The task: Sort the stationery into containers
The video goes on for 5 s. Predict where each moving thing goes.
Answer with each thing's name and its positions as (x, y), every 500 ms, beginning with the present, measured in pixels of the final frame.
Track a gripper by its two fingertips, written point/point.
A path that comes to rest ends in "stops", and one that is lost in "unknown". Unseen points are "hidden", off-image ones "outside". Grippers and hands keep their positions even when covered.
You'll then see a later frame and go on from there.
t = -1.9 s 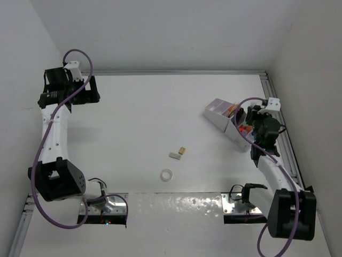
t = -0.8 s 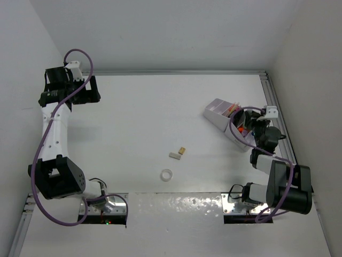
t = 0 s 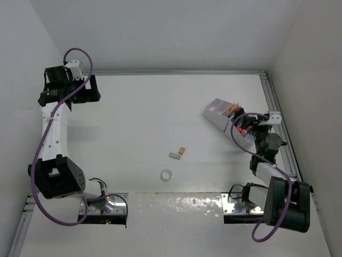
robot's left gripper: (80, 97)/(100, 95) (80, 97)/(100, 95) (80, 97)/(100, 95) (79, 97)/(100, 95) (82, 96)/(100, 95) (137, 109)/(148, 119) (168, 145)/(169, 161) (174, 148)/(174, 162) (175, 154)/(175, 158) (176, 139)/(177, 142) (217, 98)/(218, 100)
robot's right gripper: (245, 113)/(258, 113) (252, 109)/(262, 112) (253, 112)/(256, 113) (248, 118)/(252, 118) (245, 113)/(259, 115) (244, 105)/(260, 106) (236, 116)/(251, 117) (236, 122)/(251, 123) (236, 125)/(252, 126) (238, 124)/(253, 126) (243, 123)/(258, 128)

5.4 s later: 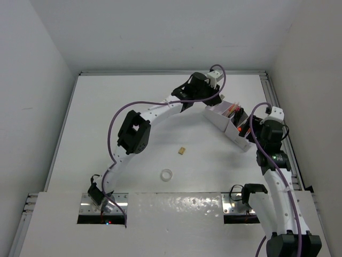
robot's left gripper: (220, 100)/(221, 102) (223, 106)/(225, 107) (222, 102)/(228, 107) (196, 104)/(205, 110) (178, 144)/(188, 151) (180, 149)/(181, 149) (200, 100)/(202, 101) (222, 103)/(224, 105) (219, 102)/(226, 108) (207, 92)/(218, 100) (158, 160)/(163, 171)
robot's right gripper: (243, 126)/(258, 130) (243, 127)/(258, 132) (244, 127)/(259, 131) (243, 129)/(259, 133) (243, 131)/(258, 134) (245, 133)/(261, 136) stops

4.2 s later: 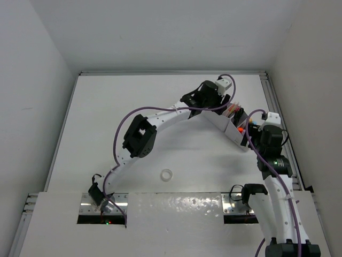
clear tape roll: (167, 175) hidden hidden hidden hidden (168, 171) (184, 119) (204, 96) hidden hidden hidden
robot's left gripper: (218, 102)/(227, 108) (182, 102)/(190, 110) (159, 164)/(163, 175) (165, 167)/(168, 174) (169, 163)/(172, 171) (166, 164)/(168, 168) (177, 129)/(178, 130) (205, 82)/(206, 83) (214, 93)/(215, 94) (211, 97)/(212, 98) (209, 95)/(216, 101)

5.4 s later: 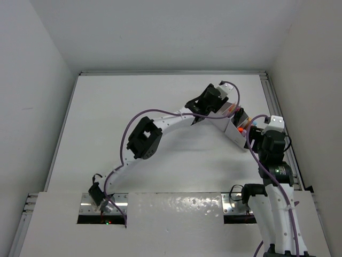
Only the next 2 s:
robot's left gripper: (210, 95)/(218, 102) (200, 82)/(211, 91) (119, 95)/(134, 98) (97, 110)/(112, 111) (94, 116)/(109, 117)
robot's right gripper: (250, 137)/(267, 140) (252, 139)/(272, 145) (267, 147)/(287, 161) (286, 155)/(302, 176) (293, 159)/(306, 181)

